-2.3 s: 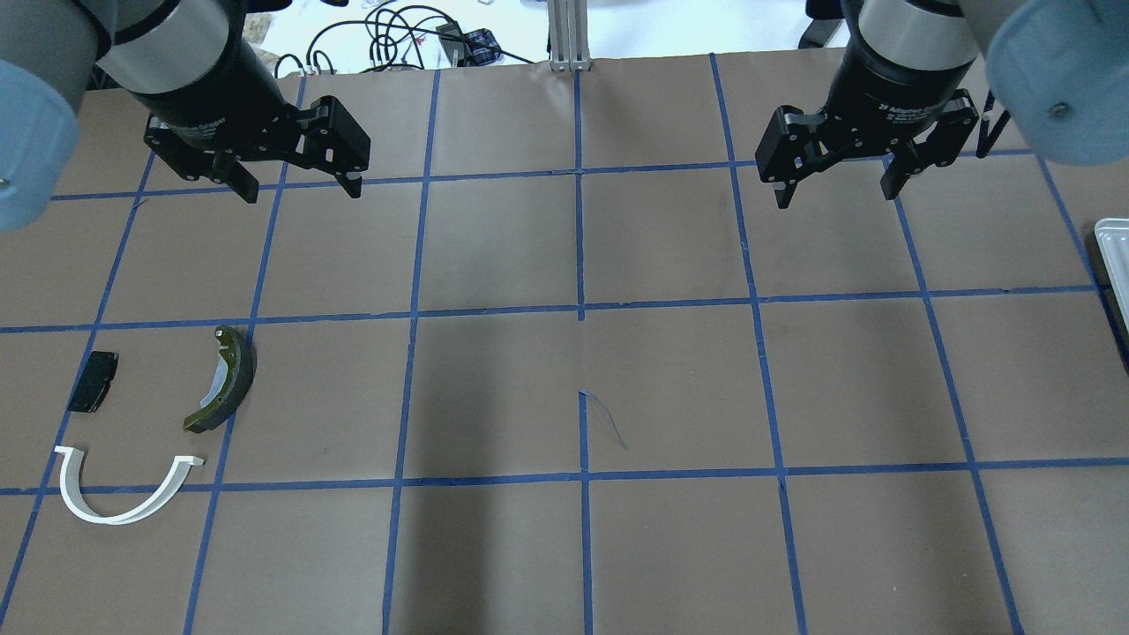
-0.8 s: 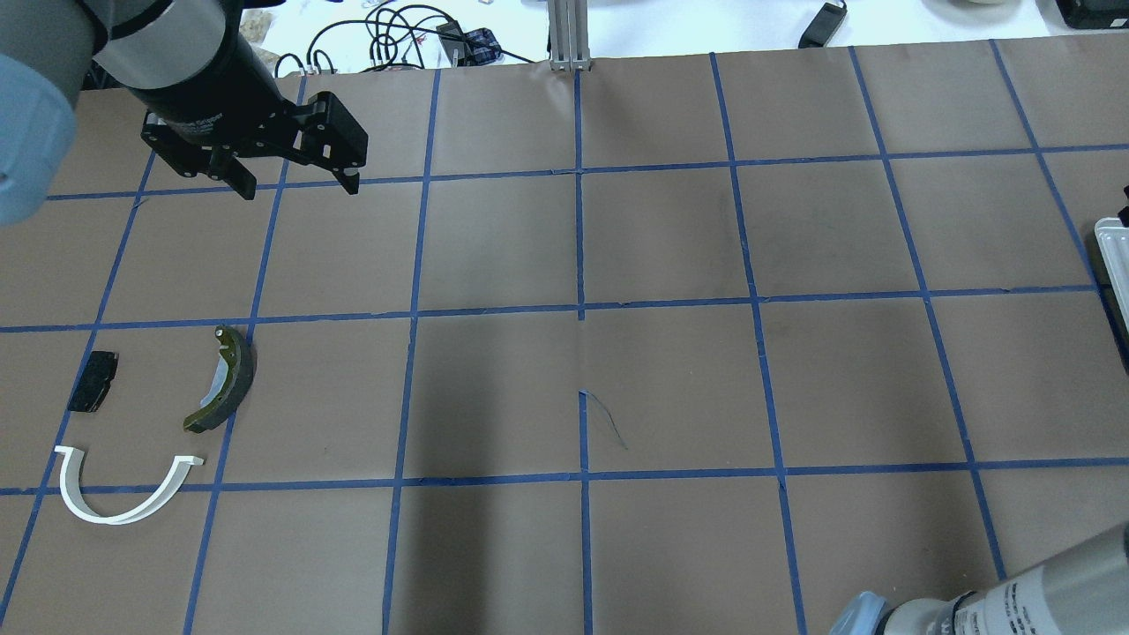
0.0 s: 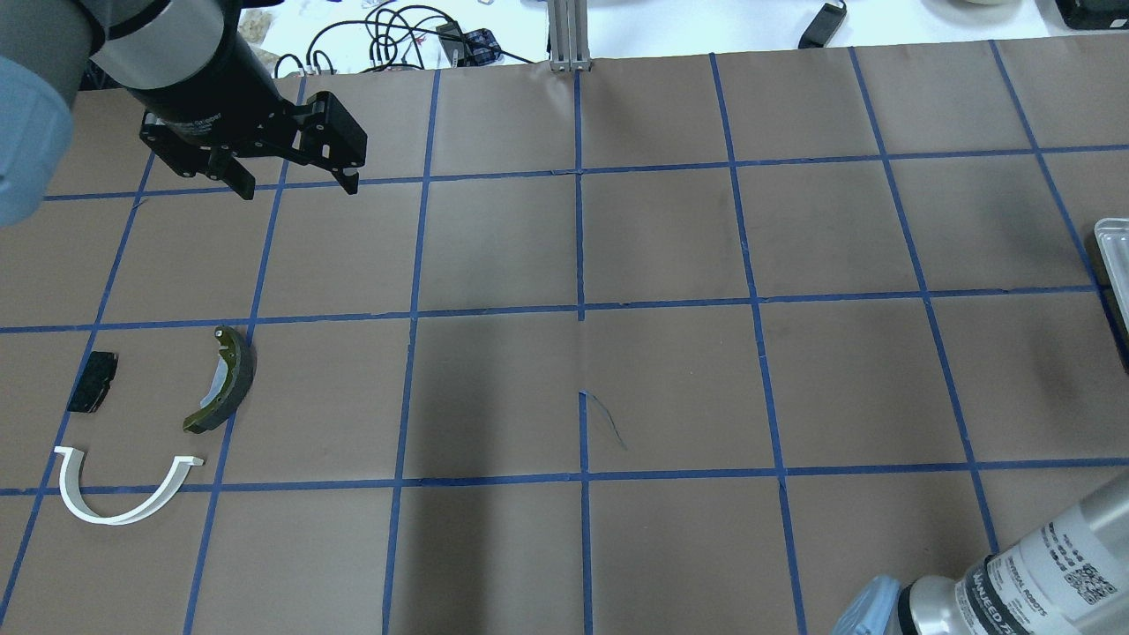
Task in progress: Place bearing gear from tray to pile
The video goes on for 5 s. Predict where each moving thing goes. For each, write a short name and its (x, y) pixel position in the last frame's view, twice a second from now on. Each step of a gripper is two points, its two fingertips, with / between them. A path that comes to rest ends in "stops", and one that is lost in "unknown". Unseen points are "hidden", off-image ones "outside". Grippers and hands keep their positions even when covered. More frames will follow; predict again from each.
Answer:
small black bearing gear: hidden hidden hidden hidden hidden hidden (905, 228) (671, 290) (554, 349) (554, 360) (554, 372)
robot's right gripper: outside outside outside outside outside (1097, 206)/(1114, 202) (900, 226)/(918, 225) (681, 302)/(699, 300) (571, 358)/(588, 357) (553, 341)/(597, 336) (673, 259)/(738, 244)

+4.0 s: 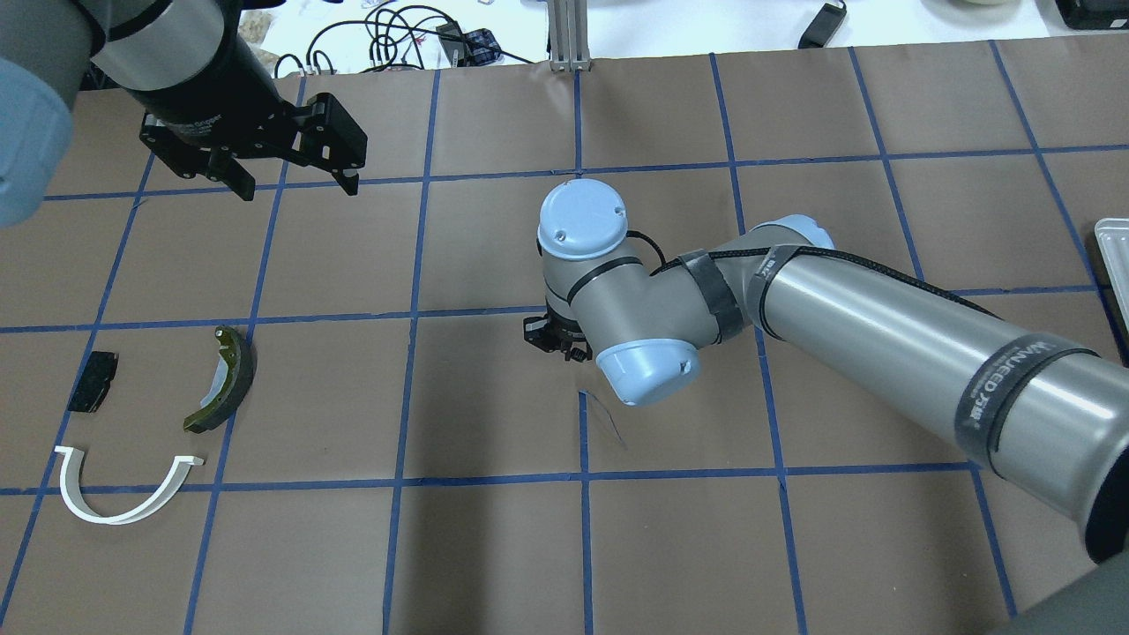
small black bearing gear: (554, 347) (554, 359) (554, 371) (554, 383) (554, 383) (554, 383) (554, 383) (554, 383) (554, 383) (543, 369) (478, 318)
robot's left gripper: (257, 193)/(351, 187) (257, 193)/(351, 187) (257, 193)/(351, 187) (289, 206)/(377, 198) (412, 259)/(484, 243) (484, 335)/(548, 318) (506, 379)/(567, 362) (516, 392)/(577, 378) (530, 389)/(568, 381) (540, 377)/(556, 374) (468, 314)/(484, 312)
robot's right gripper: (575, 355)/(592, 354) (551, 348)/(591, 344) (654, 266)/(719, 251) (902, 222)/(969, 208) (1123, 272)/outside outside outside outside outside outside outside

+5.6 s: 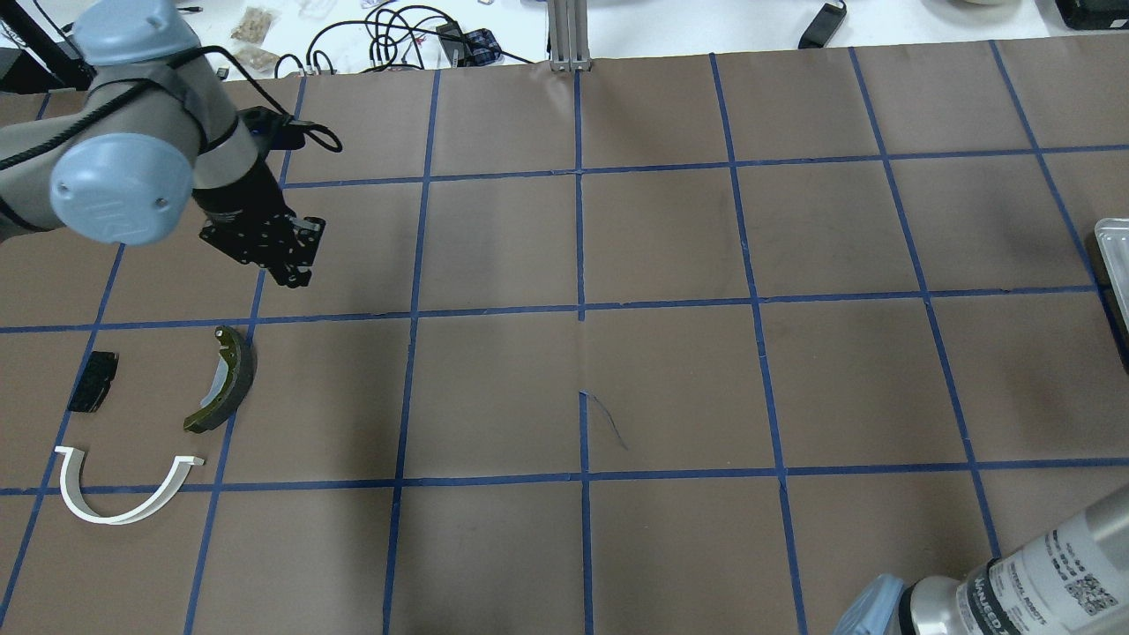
small black bearing gear: (293, 280) (221, 302) (169, 323) (159, 340) (168, 351) (173, 358) (173, 358) (173, 358) hidden hidden hidden
small black bearing gear: hidden hidden (764, 242) (615, 295) (580, 322) (558, 339) stops
robot's left gripper: (287, 281)/(305, 282) (194, 301)/(210, 303) (160, 323)/(175, 326) (150, 341)/(164, 344) (136, 342)/(168, 349) (137, 324)/(194, 336) (233, 316)/(297, 320) (376, 313)/(442, 304) (488, 332)/(551, 316) (519, 345)/(578, 329) (530, 346)/(574, 334)
robot's right gripper: outside (981, 190)/(998, 187) (752, 241)/(770, 240) (594, 301)/(611, 302) (561, 330)/(579, 332) (571, 270)/(636, 272) (718, 196)/(795, 191) (779, 177)/(874, 174) (783, 183)/(877, 179) stops

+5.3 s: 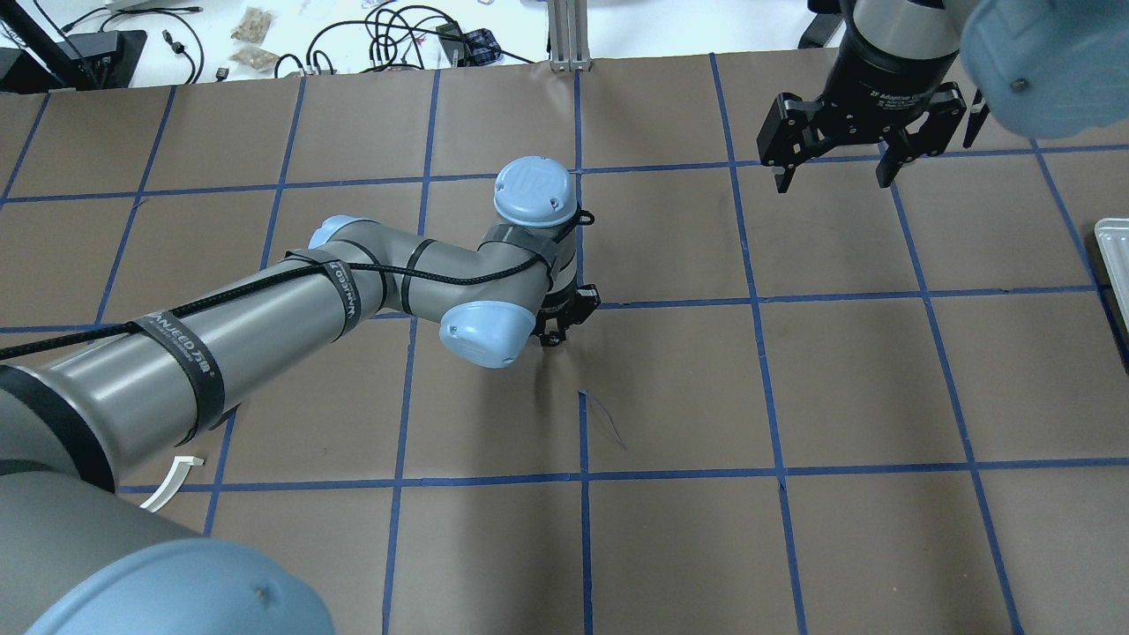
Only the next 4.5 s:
small black bearing gear: (554, 337) (467, 310) (259, 300) (144, 329) (139, 349) (143, 365) stops
robot's left gripper: (543, 339)/(561, 334) (476, 305)/(492, 303) (253, 300)/(270, 302) (136, 327)/(152, 330) (127, 344)/(144, 348) (112, 336)/(152, 344) (148, 265)/(215, 267) (247, 178)/(334, 179) (267, 195)/(359, 202) (268, 199)/(359, 205)

